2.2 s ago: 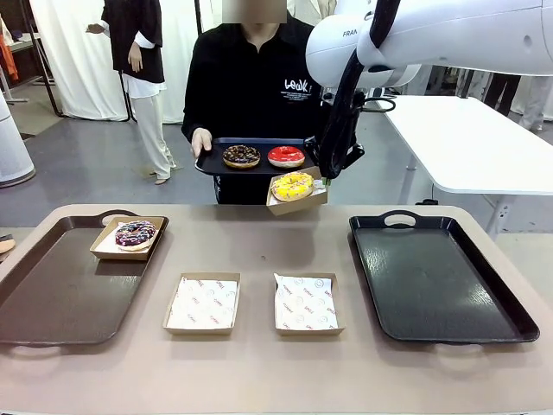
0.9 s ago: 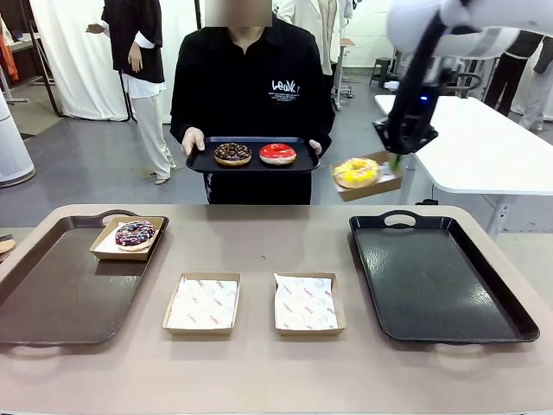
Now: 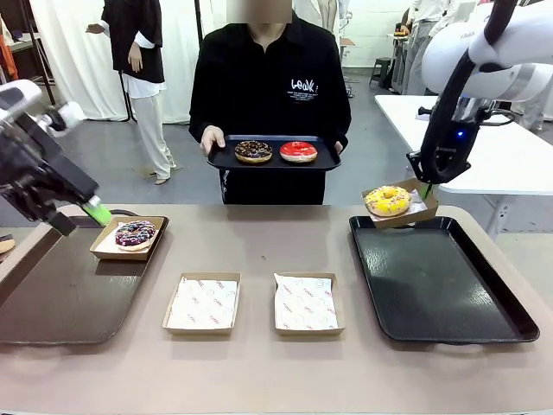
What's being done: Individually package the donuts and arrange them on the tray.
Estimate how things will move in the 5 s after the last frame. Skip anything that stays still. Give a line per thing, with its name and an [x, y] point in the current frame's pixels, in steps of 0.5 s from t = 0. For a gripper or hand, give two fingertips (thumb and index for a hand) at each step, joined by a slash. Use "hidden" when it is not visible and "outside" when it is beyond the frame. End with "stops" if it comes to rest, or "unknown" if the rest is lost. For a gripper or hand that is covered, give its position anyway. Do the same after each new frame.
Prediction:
yellow sprinkled donut: [388, 201] [385, 210] [386, 210] [386, 210] [386, 210] [383, 209] [378, 218] [377, 225] [379, 229] stops
paper-lined cardboard box: [399, 204] [397, 213] [397, 213] [397, 213] [397, 213] [394, 212] [388, 222] [386, 228] [388, 233] stops
robot's left gripper: [104, 222]/[72, 232] [152, 255]/[113, 256] [176, 266]/[136, 266] [183, 268]/[143, 269] [183, 268]/[143, 269] [184, 275]/[142, 277] [190, 289]/[146, 291] [194, 296]/[150, 297] [194, 302]/[150, 302] stops
robot's right gripper: [424, 197]/[423, 196] [421, 203]/[421, 203] [422, 203]/[421, 203] [422, 203]/[421, 203] [422, 203]/[421, 203] [418, 202]/[418, 202] [411, 207]/[410, 206] [408, 223]/[408, 223] stops

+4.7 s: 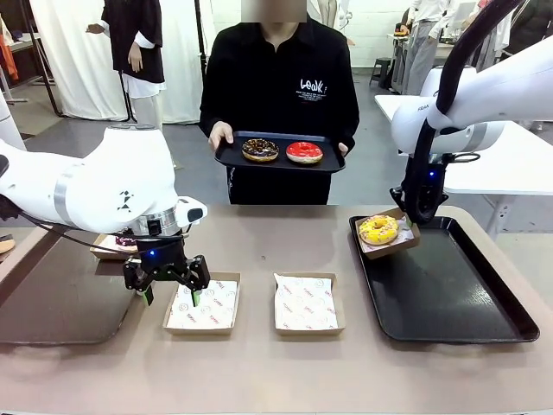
paper-lined cardboard box: [204, 303] [204, 303] [204, 303] [204, 303] [205, 303] [205, 299] [204, 269] [204, 225] [209, 199] [211, 192] [211, 191]
hand on the left: [232, 143]/[216, 150] [232, 143]/[216, 150] [232, 144]/[216, 150] [231, 144]/[216, 150] [230, 144]/[216, 151] [227, 143]/[212, 150] [223, 141]/[208, 148] [221, 141]/[206, 147] [219, 142]/[204, 148] [226, 147]/[234, 147] [239, 156]/[257, 155]
hand on the right: [340, 145]/[342, 156] [340, 145]/[342, 156] [340, 145]/[343, 156] [340, 145]/[343, 157] [339, 146]/[342, 157] [337, 146]/[341, 158] [331, 147]/[339, 159] [326, 149]/[338, 159] [327, 151]/[337, 157] stops
robot's left gripper: [195, 304]/[152, 304] [196, 304]/[153, 303] [191, 301]/[165, 300] [187, 303]/[170, 302] [180, 303]/[177, 302] [179, 299]/[178, 299] [177, 266]/[177, 267] [176, 216]/[175, 216] [180, 195]/[179, 195] [182, 185]/[182, 185] [183, 186]/[182, 186]
robot's right gripper: [411, 224]/[411, 224] [410, 224]/[410, 224] [418, 224]/[401, 223] [425, 222]/[392, 220] [426, 222]/[391, 219] [423, 222]/[387, 219] [444, 210]/[416, 192] [505, 216]/[493, 181] [514, 215]/[511, 178] [524, 222]/[522, 185] [523, 223]/[521, 186]

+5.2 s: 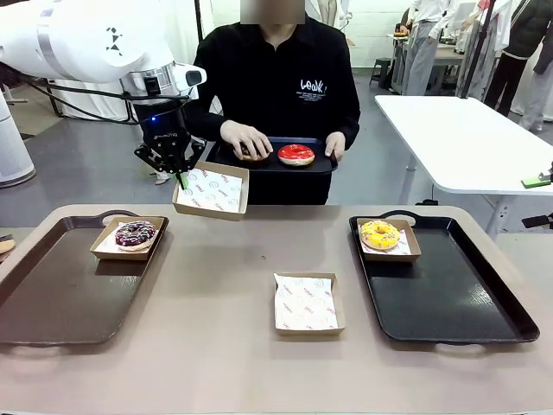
paper-lined cardboard box: [212, 191] [212, 192] [212, 192] [212, 192] [212, 193] [209, 194] [160, 190] [84, 200] [41, 226] [31, 238] [32, 239]
chocolate sprinkled donut: [252, 151] [234, 166] [222, 178] [220, 183] [218, 189] [215, 192] [171, 190] [99, 200] [52, 226] [41, 238] [41, 239]
red glazed donut: [296, 155] [296, 157] [296, 158] [294, 159] [292, 159] [285, 160] [283, 160] [290, 159] [296, 159] [299, 159] [302, 158]
small dark serving tray: [271, 156] [272, 157] [272, 158] [270, 159] [268, 160] [261, 161] [258, 161] [265, 160] [272, 159] [275, 159] [278, 158]
hand on the left: [241, 158]/[257, 159] [214, 175]/[229, 179] [199, 180]/[210, 185] [203, 166]/[206, 171] [207, 152]/[201, 157] [195, 152]/[189, 157] [193, 152]/[187, 158] [203, 150]/[197, 158] [210, 149]/[204, 157] [213, 148]/[207, 156] [216, 147]/[209, 155]
hand on the right: [327, 156]/[338, 161] [327, 157]/[338, 162] [327, 158]/[337, 163] [324, 159]/[335, 163] [322, 160]/[332, 163] [314, 161]/[325, 163] [310, 159]/[322, 162] [315, 156]/[329, 161] [320, 156]/[337, 161] [323, 154]/[340, 162] [325, 152]/[343, 162]
robot's left gripper: [183, 186]/[182, 186] [183, 186]/[182, 186] [183, 186]/[182, 186] [183, 186]/[182, 186] [183, 186]/[182, 186] [183, 186]/[182, 186] [145, 181]/[144, 181] [48, 187]/[47, 187] [3, 224]/[2, 224] outside outside
robot's right gripper: [523, 223]/[521, 186] [523, 223]/[521, 186] [523, 223]/[521, 186] [523, 223]/[521, 186] [523, 223]/[521, 186] [523, 223]/[521, 186] [501, 207]/[490, 174] [453, 190]/[427, 165] [416, 210]/[381, 197] [409, 222]/[373, 211] [409, 221]/[373, 209]

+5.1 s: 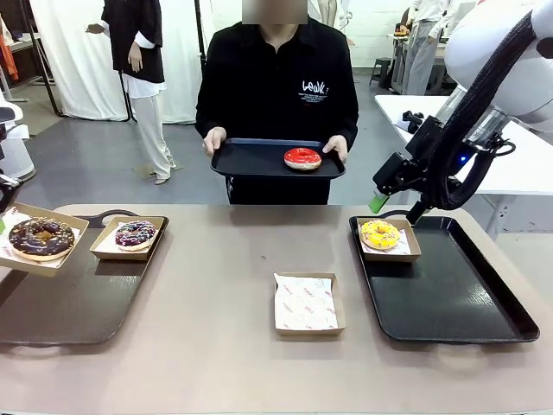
paper-lined cardboard box: [32, 239] [28, 254] [25, 265] [26, 265] [29, 267] [34, 270] [42, 275] [49, 279] [52, 282] [51, 285] [51, 287]
chocolate sprinkled donut: [41, 239] [38, 254] [35, 266] [36, 266] [38, 268] [44, 271] [51, 275] [58, 279] [61, 281] stops
robot's left gripper: outside outside outside outside outside [5, 264]/[4, 264] [14, 270]/[13, 270] [20, 274]/[20, 274] [41, 269]/[2, 269] [41, 268]/[1, 268] [46, 259]/[2, 263]
robot's right gripper: [409, 221]/[373, 210] [389, 248]/[344, 247] [378, 272]/[331, 274] [366, 276]/[320, 276] [365, 277]/[320, 277] [363, 286]/[318, 284] [363, 301]/[320, 298] [359, 303]/[320, 299] [350, 304]/[323, 301] [337, 304]/[334, 303] [336, 302]/[335, 302]

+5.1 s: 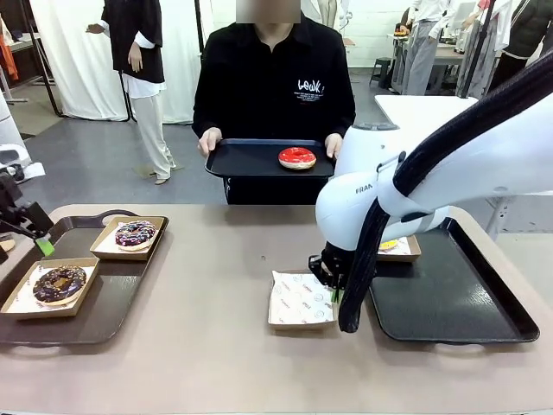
paper-lined cardboard box: [303, 300] [296, 248] [289, 195] [285, 191] [280, 187] [278, 185] [277, 185] [278, 186] [283, 182] [325, 181] [401, 195]
red glazed donut: [297, 158] [294, 157] [291, 156] [290, 149] [289, 143] [281, 150] [272, 168] [276, 182] [280, 180] [320, 180] [392, 196]
small dark serving tray: [273, 158] [270, 157] [267, 156] [267, 156] [268, 156] [269, 156] [271, 157] [269, 158] [261, 159] [250, 160] [247, 160]
hand on the left: [212, 149]/[206, 156] [223, 138]/[215, 147] [234, 128]/[225, 138] [252, 135]/[251, 136] [269, 142]/[277, 134] [267, 159]/[279, 153] [255, 182]/[268, 183] [244, 174]/[246, 178] [213, 147]/[200, 153] [195, 151]/[185, 157] [193, 151]/[181, 158]
hand on the right: [329, 156]/[337, 160] outside outside outside [325, 151]/[334, 162] [326, 151]/[335, 162] [327, 151]/[336, 162] [325, 151]/[335, 162] [318, 153]/[327, 162] [308, 157]/[317, 162] [305, 158]/[314, 161]
robot's left gripper: [46, 256]/[3, 262] outside outside outside stops
robot's right gripper: [335, 299]/[335, 299] [331, 245]/[330, 245] [324, 189]/[324, 189] [312, 179]/[312, 179] [309, 177]/[308, 177] [308, 177]/[308, 177] [308, 177]/[308, 177] [308, 177]/[308, 177] [309, 176]/[308, 176] [357, 160]/[357, 160] [435, 185]/[434, 185]

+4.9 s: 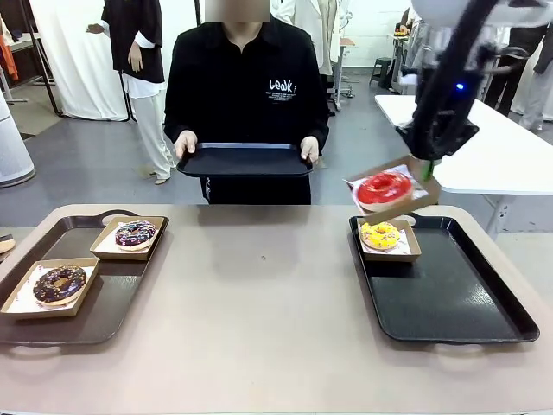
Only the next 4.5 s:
paper-lined cardboard box: [393, 189] [431, 215] [436, 218] [439, 219] [443, 223] [453, 261] [462, 275] [459, 277] [455, 280] [452, 282]
red glazed donut: [385, 191] [422, 216] [426, 219] [429, 221] [434, 226] [443, 266] [454, 278] [450, 280] [447, 282] [443, 284]
small dark serving tray: [245, 160] [256, 161] [305, 150] [336, 138] [361, 127] [393, 128] [429, 132] [443, 141] [456, 149] [469, 157]
hand on the left: [191, 151]/[180, 157] [201, 152]/[188, 161] [257, 148]/[255, 164] [304, 138]/[305, 153] [346, 131]/[350, 143] [394, 136]/[400, 145] [441, 144]/[448, 151] [453, 152]/[459, 161] [465, 160]/[470, 170] [477, 169]/[481, 180]
hand on the right: [303, 158]/[313, 162] [311, 155]/[320, 160] [340, 136]/[351, 140] [351, 123]/[364, 125] [359, 112]/[374, 112] [369, 110]/[383, 110] [394, 116]/[407, 118] [410, 125]/[421, 125] [427, 133]/[435, 132] [443, 142]/[448, 139]
robot's right gripper: [424, 178]/[423, 178] [464, 205]/[464, 205] [467, 209]/[467, 209] [467, 209]/[467, 209] [474, 214]/[473, 214] [481, 251]/[481, 251] [492, 264]/[491, 264] [492, 275]/[492, 275] [485, 276]/[484, 276] [482, 278]/[481, 278]

